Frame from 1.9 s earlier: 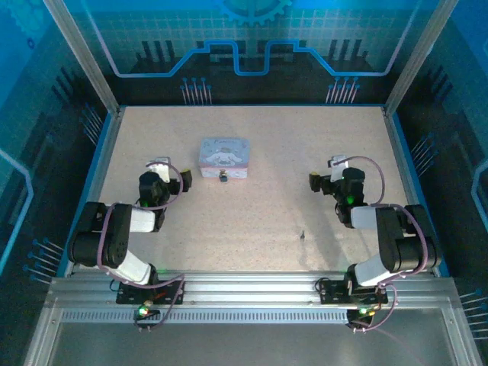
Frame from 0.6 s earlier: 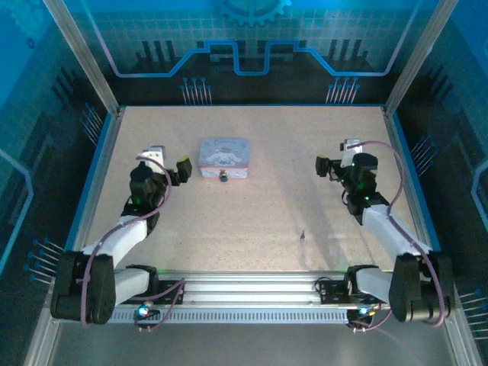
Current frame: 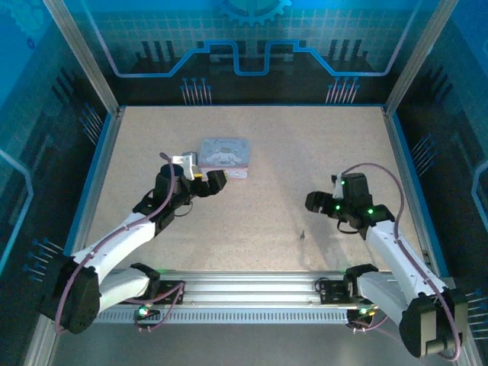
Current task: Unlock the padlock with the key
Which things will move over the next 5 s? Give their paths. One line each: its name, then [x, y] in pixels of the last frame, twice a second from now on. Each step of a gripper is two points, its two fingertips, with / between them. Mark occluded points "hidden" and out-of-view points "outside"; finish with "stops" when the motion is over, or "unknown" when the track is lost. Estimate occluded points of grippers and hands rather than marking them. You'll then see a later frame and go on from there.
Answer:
small metal key: [303, 236] hidden hidden hidden hidden [293, 225] hidden hidden hidden hidden hidden
robot's right gripper: [309, 200]/[328, 205] [299, 233]/[312, 235] [298, 239]/[308, 240] [301, 240]/[308, 240] [303, 236]/[303, 236] [298, 228]/[304, 228] [290, 224]/[299, 222] [286, 225]/[295, 222] [287, 227]/[294, 225] [290, 226]/[290, 226] [271, 196]/[271, 196]

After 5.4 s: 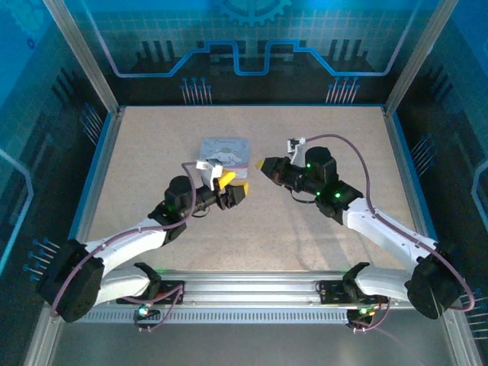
small metal key: [255, 165] [253, 162] [252, 163] [252, 164] [251, 165] [251, 168] [248, 178] [242, 193] [243, 203] stops
robot's left gripper: [235, 174]/[247, 184] [246, 171]/[253, 179] [250, 167]/[254, 172] [252, 169]/[252, 169] [252, 168]/[253, 171] [252, 171]/[252, 171] [245, 181]/[245, 181] [237, 200]/[237, 200] [239, 209]/[239, 209] stops
robot's right gripper: [259, 164]/[259, 164] [256, 160]/[256, 160] [255, 161]/[255, 162] [254, 162]/[254, 162] [251, 163]/[251, 163] [251, 164]/[252, 166] [270, 176]/[280, 172] [270, 225]/[272, 199] [257, 214]/[257, 195] [249, 214]/[249, 199] [247, 210]/[247, 202]

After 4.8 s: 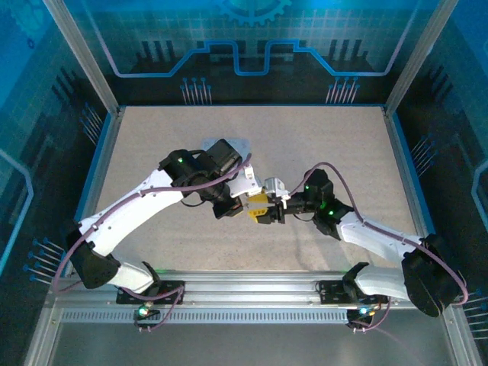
small metal key: [246, 206] [245, 205] [247, 192] [249, 175] [249, 165] [247, 164] [247, 164] [249, 165] [251, 170] stops
robot's left gripper: [240, 210]/[240, 211] [239, 210]/[240, 210] [227, 177]/[237, 193] [231, 164]/[243, 169] [237, 156]/[246, 158] [244, 158]/[247, 159] [245, 157]/[246, 157] [246, 158]/[246, 158] [249, 160]/[249, 160] [252, 163]/[252, 163] [252, 163]/[252, 163]
robot's right gripper: [248, 212]/[248, 201] [247, 205]/[247, 205] [257, 197]/[257, 197] [259, 173]/[259, 173] [251, 167]/[251, 167] [250, 165]/[250, 165] [250, 166]/[250, 166] [262, 169]/[265, 163] [262, 175]/[263, 168] [256, 176]/[256, 170] [254, 174]/[254, 171]

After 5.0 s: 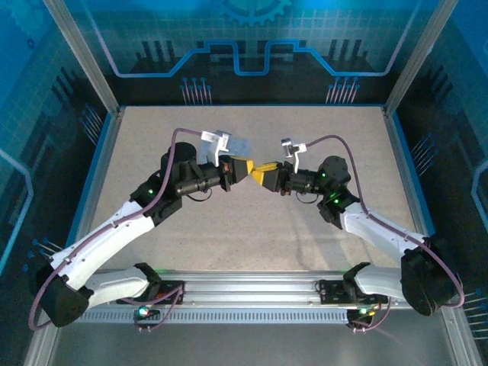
small metal key: [252, 170] [252, 170] [251, 172] [240, 162] [240, 159] [245, 163] [253, 174] [256, 180] [253, 178] stops
blue and pink tin box: [224, 157] [224, 157] [224, 157] [224, 157] [224, 157] [229, 161] [241, 170] [249, 176] stops
small blue padlock: hidden hidden [223, 177] [223, 177] [223, 177] [227, 180] [236, 189] [242, 194] stops
robot's left gripper: [252, 163]/[252, 163] [252, 163]/[253, 164] [206, 152]/[220, 152] [186, 160]/[205, 151] [193, 147]/[211, 139] [203, 148]/[216, 144] [218, 151]/[231, 150] [232, 159]/[246, 159] [211, 155]/[229, 156] [221, 188]/[236, 190] [232, 194]/[244, 197]
robot's right gripper: [254, 174]/[254, 171] [253, 173]/[253, 173] [255, 175]/[256, 175] [242, 162]/[242, 162] [243, 164]/[243, 164] [249, 166]/[249, 166] [257, 175]/[257, 175] [261, 182]/[261, 182] [255, 178]/[255, 178] stops

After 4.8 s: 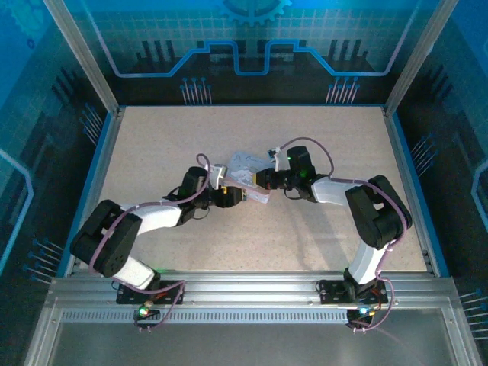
small metal key: [250, 175] [250, 175] [250, 175] [250, 175] [250, 175] [250, 175] [251, 173] [263, 195] [267, 207] [263, 207] [261, 205]
robot's left gripper: [229, 191]/[242, 193] [234, 193]/[246, 195] [237, 195]/[247, 197] [241, 196]/[249, 198] [244, 198]/[252, 199] [245, 197]/[251, 198] [248, 199]/[252, 200] stops
robot's right gripper: [254, 179]/[254, 179] [254, 179]/[254, 179] [254, 179]/[254, 179] [254, 178]/[254, 178] [254, 178]/[254, 178] [254, 178]/[254, 178] [254, 176]/[254, 176] [271, 195]/[271, 195] [268, 210]/[268, 210] [265, 210]/[265, 210] [264, 208]/[264, 208]

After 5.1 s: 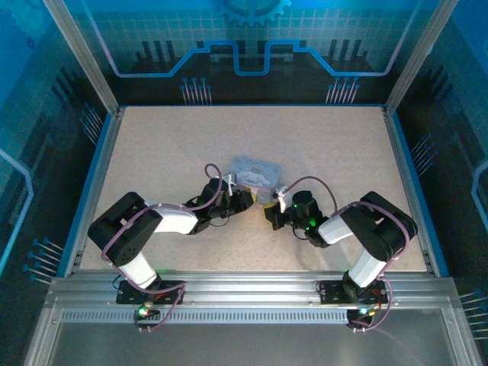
small metal key: [261, 205] [260, 204] [258, 203] [258, 203] [259, 203] [259, 202] [256, 201] [254, 198] [253, 197] hidden [255, 204]
robot's left gripper: [250, 200]/[253, 199] [250, 199]/[253, 198] [249, 199]/[252, 198] [249, 199]/[252, 198] [250, 199]/[253, 198] [250, 199]/[253, 198] [249, 199]/[252, 197] [249, 197]/[252, 195] [250, 196]/[253, 195] [250, 201]/[257, 199] [239, 204]/[248, 199]
robot's right gripper: [264, 208]/[264, 208] [263, 207]/[263, 207] [261, 205]/[261, 205] [260, 205]/[260, 205] [261, 205]/[261, 205] [261, 205]/[261, 205] [258, 203]/[258, 203] [256, 200]/[256, 200] [257, 200]/[257, 200] [259, 205]/[259, 205] [257, 206]/[257, 206]

